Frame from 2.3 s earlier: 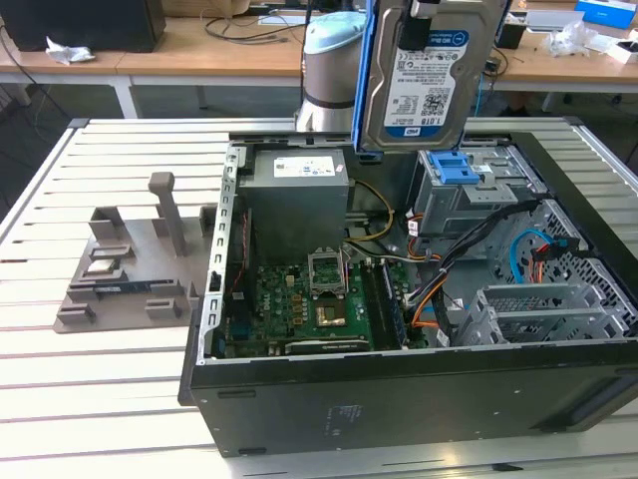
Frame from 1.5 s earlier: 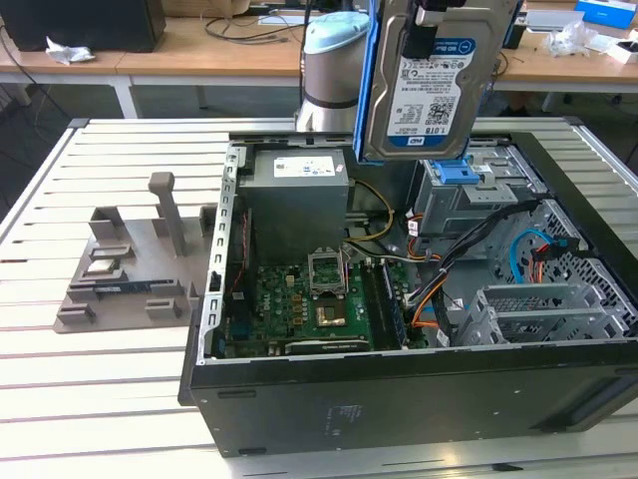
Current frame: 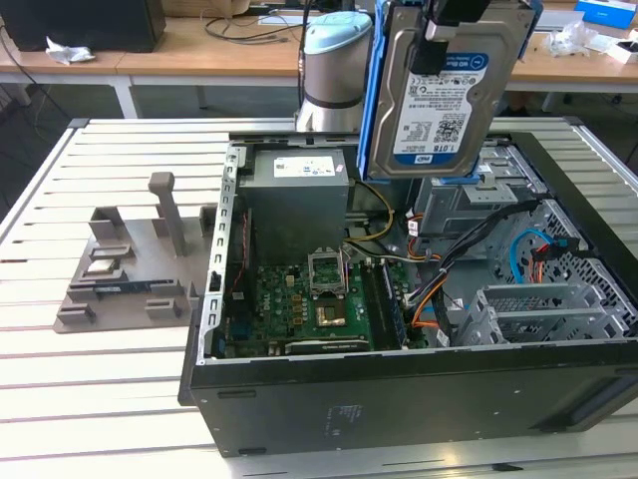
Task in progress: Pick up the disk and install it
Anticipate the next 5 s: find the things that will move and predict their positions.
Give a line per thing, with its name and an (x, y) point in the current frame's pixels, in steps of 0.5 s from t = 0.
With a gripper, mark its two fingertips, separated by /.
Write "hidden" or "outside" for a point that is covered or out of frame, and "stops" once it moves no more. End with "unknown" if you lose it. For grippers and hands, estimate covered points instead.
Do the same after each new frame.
hard disk in blue caddy: (441, 91) (441, 91) (441, 91) (441, 92) (438, 91) (438, 93) (439, 97) (440, 100) (441, 102) (441, 105) (442, 107)
black two-finger gripper: (425, 73)/(420, 63) (425, 74)/(420, 64) (425, 74)/(420, 64) (425, 75)/(420, 65) (422, 74)/(417, 64) (422, 78)/(417, 68) (423, 82)/(418, 71) (424, 85)/(419, 74) (424, 88)/(419, 76) (424, 91)/(419, 79) (425, 93)/(420, 81)

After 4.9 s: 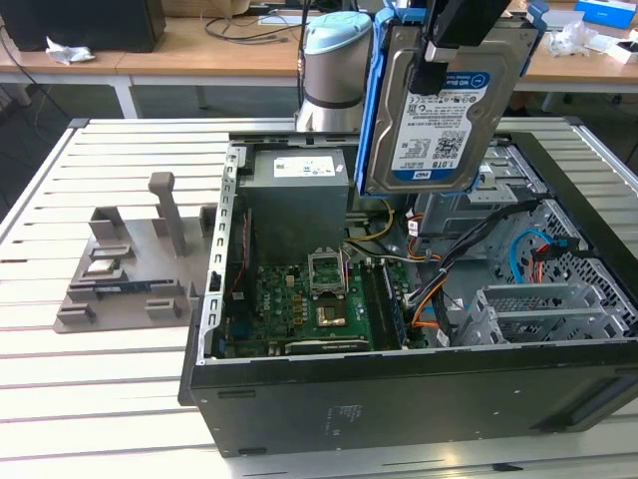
hard disk in blue caddy: (442, 107) (442, 110) (443, 112) (445, 115) (445, 118) (446, 120) (447, 123) (448, 126) (449, 128) (451, 133) (454, 140)
black two-finger gripper: (425, 93)/(420, 81) (425, 96)/(420, 84) (426, 98)/(421, 86) (427, 101)/(422, 89) (427, 104)/(422, 92) (428, 106)/(423, 94) (429, 110)/(424, 98) (430, 113)/(425, 101) (431, 117)/(426, 104) (433, 122)/(427, 109) (435, 129)/(429, 115)

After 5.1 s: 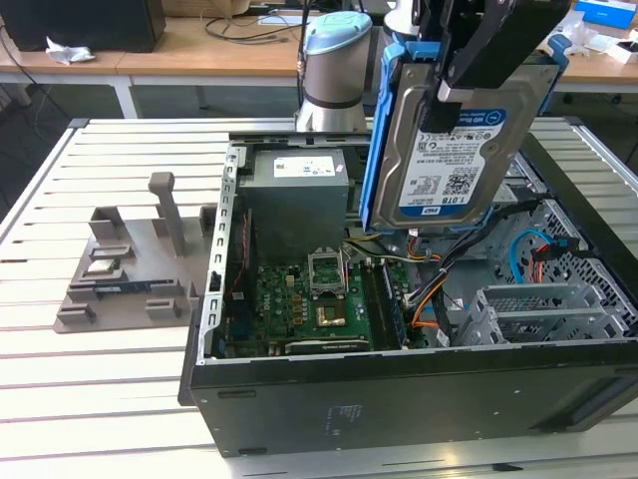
hard disk in blue caddy: (455, 142) (459, 150) (464, 157) (478, 167) (493, 172) (510, 178) (525, 186) (540, 199) (552, 207) (562, 212) (573, 216)
black two-finger gripper: (436, 131)/(430, 117) (440, 139)/(433, 124) (444, 147)/(437, 132) (459, 157)/(451, 141) (477, 164)/(468, 147) (496, 170)/(486, 153) (513, 179)/(502, 162) (529, 193)/(517, 175) (543, 202)/(530, 182) (555, 207)/(542, 187) (567, 212)/(554, 192)

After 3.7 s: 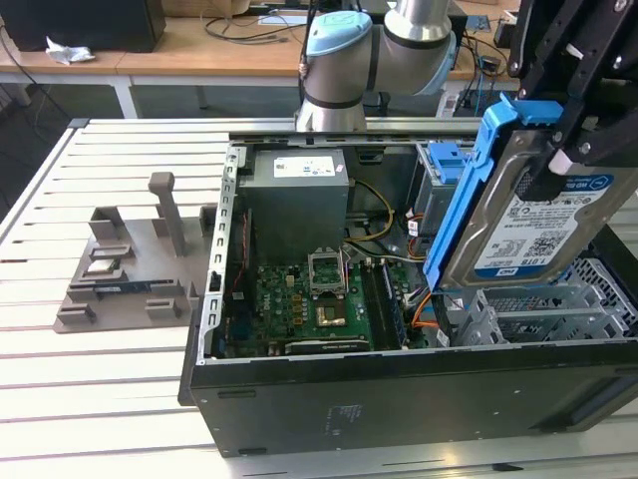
hard disk in blue caddy: (545, 205) (556, 209) (566, 214) (577, 218) (587, 223) (603, 225) (618, 226) (625, 229) (630, 230) (631, 228) (623, 212)
black two-finger gripper: (535, 199)/(523, 180) (548, 204)/(535, 184) (560, 209)/(547, 189) (572, 214)/(559, 194) (584, 219)/(570, 199) (603, 221)/(588, 201) (620, 223)/(604, 203) (629, 225)/(613, 205) (636, 228)/(620, 208) (636, 226)/(621, 206) (627, 207)/(612, 188)

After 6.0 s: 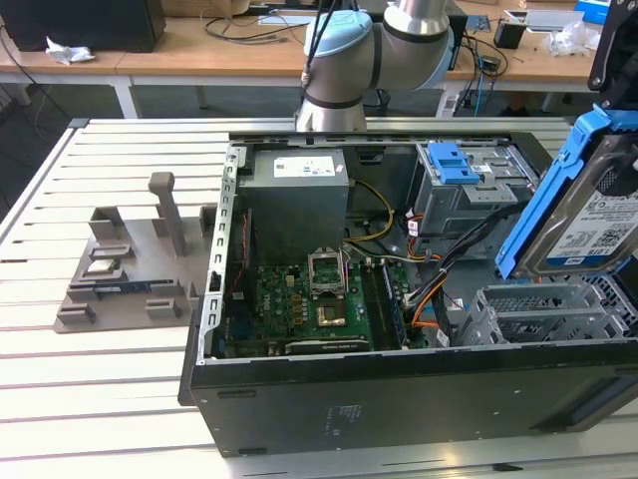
hard disk in blue caddy: (615, 201) (613, 202) (611, 206) (610, 215) (609, 220) (609, 222) (609, 222) (605, 226) (600, 231) (595, 238) (588, 243)
black two-finger gripper: (616, 194)/(601, 176) (613, 196)/(598, 178) (611, 199)/(596, 181) (610, 209)/(595, 191) (609, 214)/(594, 196) (609, 216)/(594, 198) (609, 216)/(594, 198) (605, 221)/(590, 203) (600, 227)/(586, 209) (594, 233)/(580, 215) (587, 239)/(574, 221)

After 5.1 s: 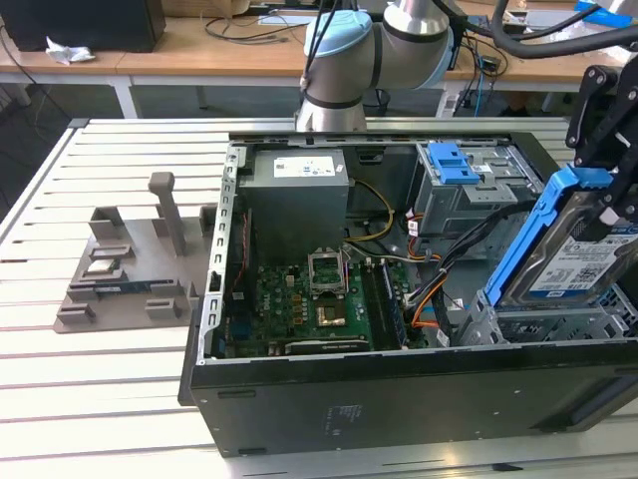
hard disk in blue caddy: (587, 244) (578, 254) (571, 262) (564, 269) (558, 276) (547, 289) (519, 320) stops
black two-finger gripper: (586, 241)/(573, 223) (577, 252)/(564, 234) (569, 262)/(557, 245) (562, 271)/(551, 254) (555, 279)/(545, 263) (557, 281)/(543, 259) (561, 284)/(537, 247) (584, 314)/(543, 259) (597, 331)/(546, 266) stops

